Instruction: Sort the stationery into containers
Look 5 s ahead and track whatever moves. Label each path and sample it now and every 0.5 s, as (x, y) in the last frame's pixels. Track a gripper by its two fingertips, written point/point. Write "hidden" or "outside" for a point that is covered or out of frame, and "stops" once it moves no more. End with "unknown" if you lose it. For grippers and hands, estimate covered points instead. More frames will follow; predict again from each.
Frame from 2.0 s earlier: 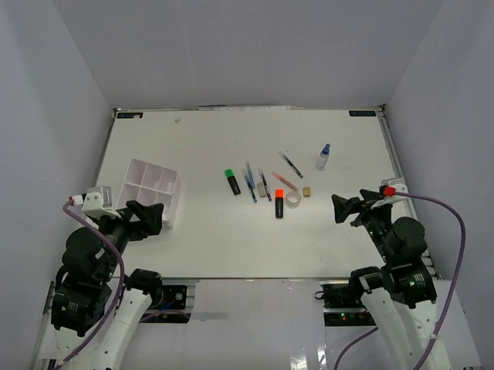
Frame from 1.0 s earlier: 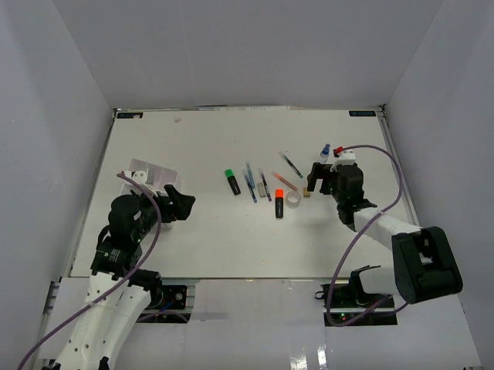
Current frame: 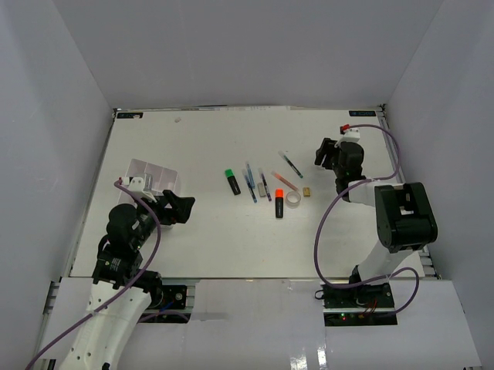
clear spray bottle with blue cap: hidden hidden (311, 164) (273, 190) (235, 216) (226, 223) stops
robot's left gripper: (171, 196)/(193, 197) (171, 196)/(193, 197) (171, 196)/(193, 197) (169, 188)/(192, 189) (183, 196)/(203, 197) (189, 200)/(208, 201) (197, 201)/(216, 201) (213, 202)/(236, 202) (212, 211)/(235, 209) (217, 213)/(236, 211) (220, 214)/(232, 212)
robot's right gripper: (318, 151)/(334, 153) (320, 149)/(328, 150) (309, 150)/(317, 149) (229, 195)/(232, 188) (218, 224)/(219, 215) (221, 233)/(225, 214) (246, 224)/(257, 199) (275, 216)/(293, 197) (278, 213)/(298, 195) stops

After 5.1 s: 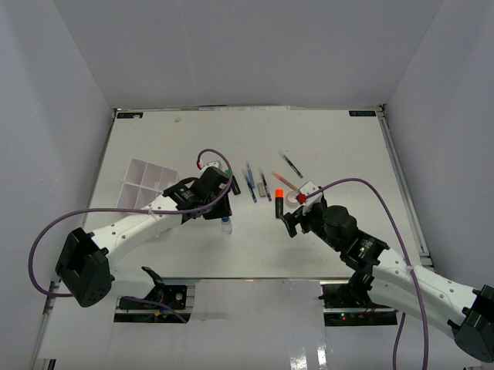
clear spray bottle with blue cap: (226, 223) (215, 207) (174, 171) (136, 160) (135, 174) (140, 174) (139, 174) hidden hidden hidden hidden
green pen: (291, 164) (291, 164) (291, 164) (291, 164) (291, 164) (291, 164) (291, 164) (291, 164) (291, 164) (289, 165) (249, 168)
robot's left gripper: (222, 214)/(230, 212) (222, 203)/(226, 203) (167, 161)/(172, 159) (121, 146)/(125, 143) (127, 164)/(131, 162) (126, 168)/(136, 162) (124, 161)/(147, 149) (144, 175)/(167, 167) (150, 178)/(173, 171) (163, 181)/(183, 175) (179, 169)/(196, 162)
robot's right gripper: (280, 215)/(300, 198) (281, 214)/(301, 197) (279, 215)/(298, 198) (277, 218)/(295, 200) (277, 220)/(295, 202) (276, 220)/(295, 203) (289, 190)/(312, 181) (293, 170)/(307, 165) (291, 177)/(301, 172) (296, 174)/(298, 173) (249, 167)/(250, 165)

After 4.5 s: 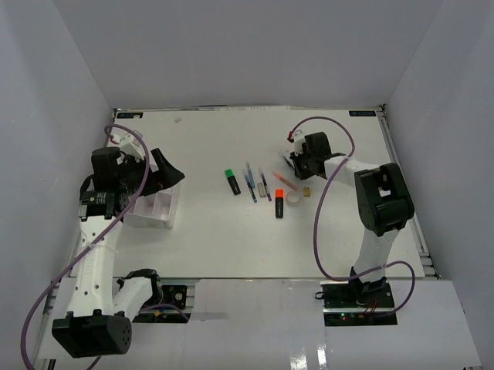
green pen: (291, 165) (251, 167) (216, 170) (207, 172) (199, 173) hidden hidden hidden hidden hidden hidden
robot's left gripper: (163, 181)/(183, 175) (179, 169)/(196, 162) (193, 161)/(207, 156) (200, 157)/(202, 156) (181, 157)/(183, 156) (120, 164)/(123, 162) (104, 176)/(106, 174) (116, 188)/(121, 184) (112, 190)/(134, 174) (129, 182)/(154, 170) (140, 181)/(164, 171)
robot's right gripper: (296, 174)/(298, 173) (249, 167)/(250, 166) (225, 180)/(226, 179) (222, 184)/(223, 183) (225, 199)/(237, 177) (252, 217)/(266, 196) (258, 220)/(273, 200) (261, 217)/(276, 198) (257, 207)/(277, 191) (263, 197)/(273, 192) (266, 199)/(274, 195)

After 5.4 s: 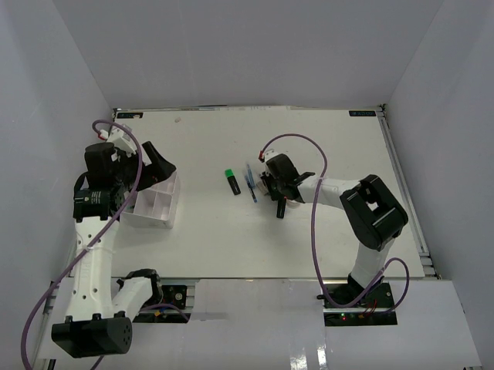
purple pen: (265, 184) (263, 170) (245, 167) (245, 166) (226, 166) (200, 166) hidden hidden hidden hidden hidden
robot's left gripper: (152, 175)/(174, 166) (178, 169)/(195, 160) (222, 156)/(241, 150) (242, 153)/(248, 152) (236, 152)/(238, 152) (150, 157)/(152, 155) (111, 176)/(113, 174) (112, 182)/(114, 180) (111, 193)/(124, 182) (111, 176)/(135, 160) (136, 181)/(161, 169)
robot's right gripper: (271, 193)/(272, 192) (269, 181)/(270, 180) (254, 177)/(254, 176) (254, 182)/(254, 181) (248, 191)/(263, 172) (257, 201)/(273, 184) (260, 208)/(275, 191) (261, 210)/(276, 193) (261, 210)/(276, 193) (258, 209)/(275, 193) (246, 205)/(259, 195)

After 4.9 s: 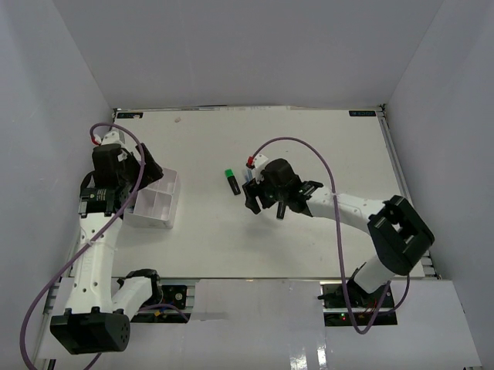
dark blue pen: (249, 186) (249, 186) (250, 186) (243, 175) (237, 182) (236, 181) (184, 173) hidden hidden hidden hidden
robot's left gripper: (135, 180)/(159, 168) (143, 184)/(167, 174) (155, 181)/(177, 172) (197, 172)/(216, 165) (225, 167)/(241, 162) (232, 164)/(234, 163) (175, 159)/(177, 158) (123, 176)/(126, 175) (113, 173)/(115, 171) (109, 174)/(111, 173) (109, 177)/(111, 175)
robot's right gripper: (246, 204)/(260, 193) (250, 200)/(257, 196) (256, 197)/(258, 197) (252, 188)/(253, 187) (246, 193)/(247, 192) (244, 199)/(252, 186) (253, 213)/(267, 192) (257, 219)/(272, 199) stops

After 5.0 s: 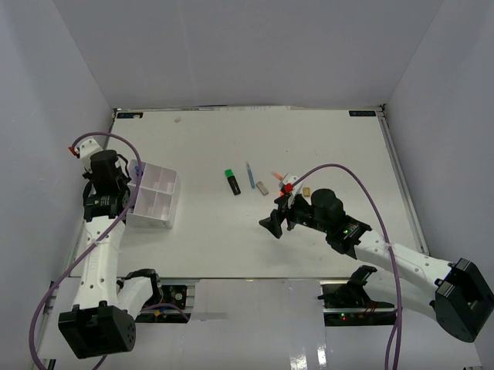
black highlighter with orange cap: (282, 204) (282, 204) (282, 204) (282, 204) (282, 204) (282, 204) (282, 204) (282, 204) (282, 204) (280, 205) (267, 197)
robot's left gripper: (109, 177)/(111, 175) (111, 183)/(114, 182) (113, 189)/(119, 185) (110, 194)/(127, 181) (111, 195)/(133, 178) (112, 190)/(135, 174) (136, 177)/(159, 165) (172, 174)/(192, 165) (196, 178)/(216, 171) (204, 181)/(225, 174) (230, 188)/(251, 183)
robot's right gripper: (259, 221)/(273, 201) (259, 221)/(274, 201) (259, 220)/(274, 201) (260, 220)/(274, 200) (261, 219)/(276, 200) (268, 213)/(286, 198) (283, 199)/(307, 191) (282, 197)/(302, 193) (276, 212)/(294, 209) (281, 209)/(288, 208) (267, 204)/(272, 200)

